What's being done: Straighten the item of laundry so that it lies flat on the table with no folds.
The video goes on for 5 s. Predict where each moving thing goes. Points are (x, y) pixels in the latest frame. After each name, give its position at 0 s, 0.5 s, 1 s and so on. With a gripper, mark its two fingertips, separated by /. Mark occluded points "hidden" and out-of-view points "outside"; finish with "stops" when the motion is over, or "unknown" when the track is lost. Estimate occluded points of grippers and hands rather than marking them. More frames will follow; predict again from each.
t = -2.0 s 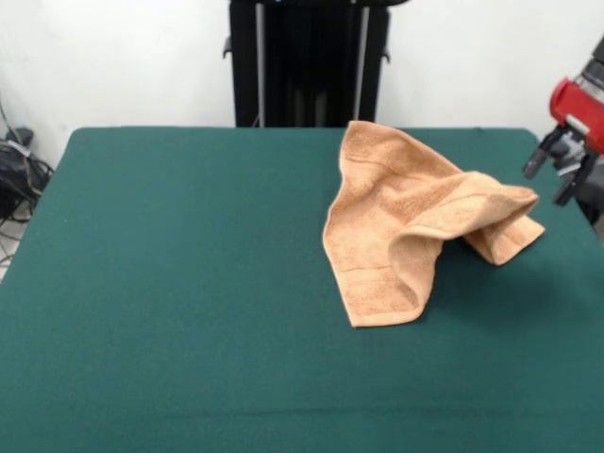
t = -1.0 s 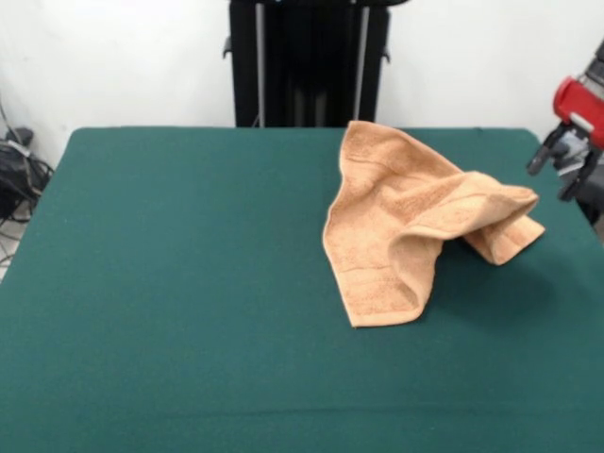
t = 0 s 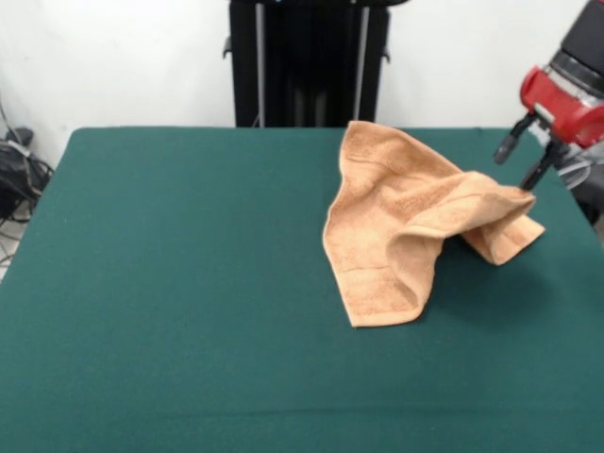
orange towel: (414, 219) (414, 219) (414, 219) (417, 220) (421, 223) (421, 225) stops
red robot gripper: (498, 161)/(524, 189) (481, 160)/(506, 188) (476, 168)/(501, 193) (481, 190)/(505, 219) (485, 209)/(510, 238) (493, 218)/(521, 248) (510, 203)/(542, 232) (516, 201)/(549, 229) (510, 211)/(541, 241) (512, 232)/(541, 263) (507, 245)/(535, 275)

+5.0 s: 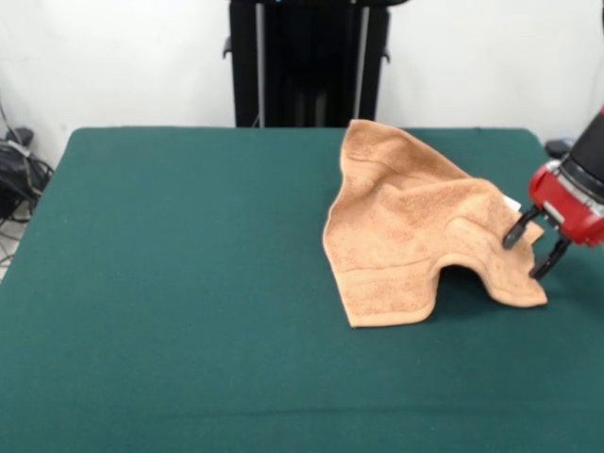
red robot gripper: (507, 246)/(534, 277) (508, 250)/(536, 281) (508, 250)/(535, 281) (504, 252)/(532, 283) (505, 260)/(533, 291) (505, 245)/(534, 277) (491, 193)/(517, 223) (480, 131)/(508, 158) (482, 83)/(514, 106) (472, 92)/(505, 115) (455, 101)/(488, 121)

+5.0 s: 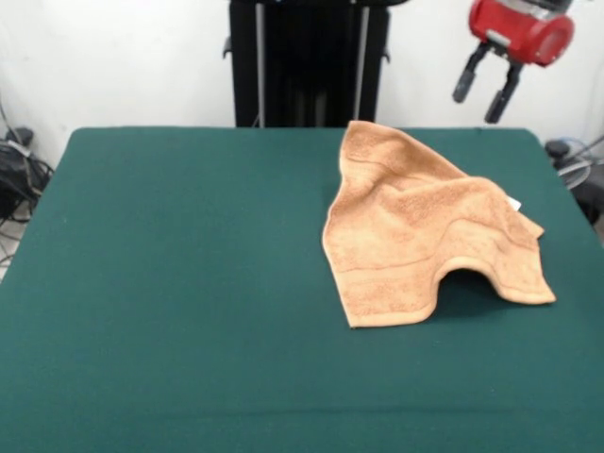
red robot gripper: (458, 100)/(491, 121) (426, 103)/(457, 124) (391, 101)/(420, 122) (380, 119)/(415, 140) (376, 123)/(411, 139) (365, 121)/(396, 134) (356, 123)/(388, 136) (353, 129)/(383, 146) (360, 140)/(389, 160) (372, 147)/(394, 166) (385, 151)/(396, 167)

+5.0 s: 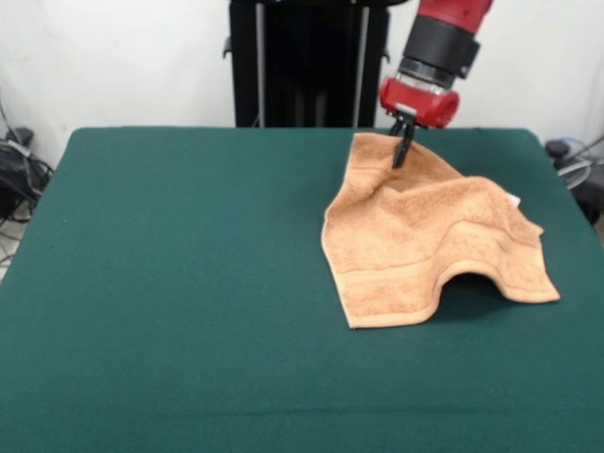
orange towel: (428, 234) (428, 233) (432, 238) (435, 235) (433, 231) (432, 231) (429, 233) (422, 224) (406, 213) (390, 207) (379, 209)
red robot gripper: (386, 151)/(396, 167) (384, 148)/(394, 164) (403, 158)/(413, 174) (404, 154)/(416, 169) (391, 146)/(402, 161) (388, 149)/(399, 164) (380, 153)/(391, 168) (361, 140)/(373, 153) (337, 129)/(350, 142) (317, 127)/(329, 140) (296, 140)/(309, 153)

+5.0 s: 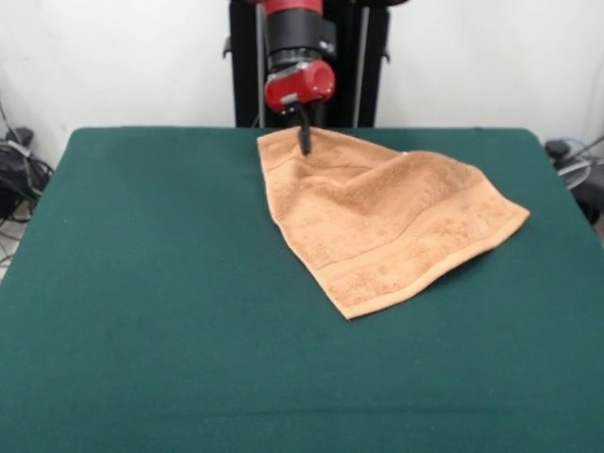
orange towel: (378, 210) (371, 213) (370, 213) (369, 213) (367, 213) (363, 212) (355, 211) (345, 210) (337, 210) (328, 210) (321, 211)
red robot gripper: (293, 142)/(307, 154) (272, 158)/(284, 171) (271, 158)/(284, 171) (269, 158)/(283, 171) (266, 159)/(281, 171) (256, 161)/(272, 173) (243, 166)/(260, 177) (228, 171)/(246, 182) (218, 176)/(237, 187) (207, 184)/(227, 194) (197, 192)/(219, 202)

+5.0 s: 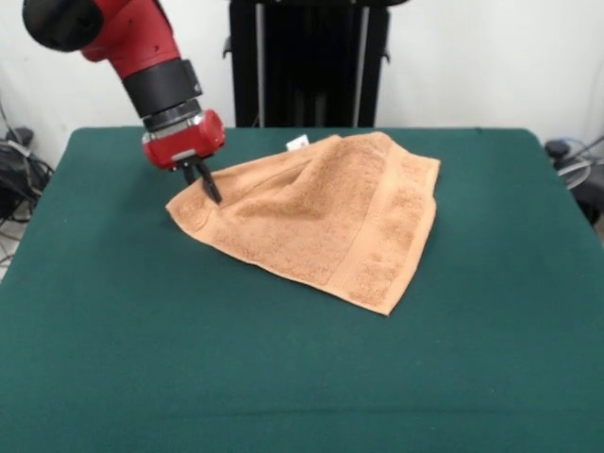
orange towel: (321, 211) (316, 213) (311, 214) (304, 216) (301, 218) (292, 221) (286, 223) (283, 225) stops
red robot gripper: (197, 192)/(219, 202) (192, 196)/(215, 206) (187, 201)/(211, 210) (179, 208)/(204, 215) (174, 214)/(200, 220) (164, 228)/(192, 235) (159, 236)/(187, 242) (156, 242)/(184, 247) (154, 244)/(182, 249) stops

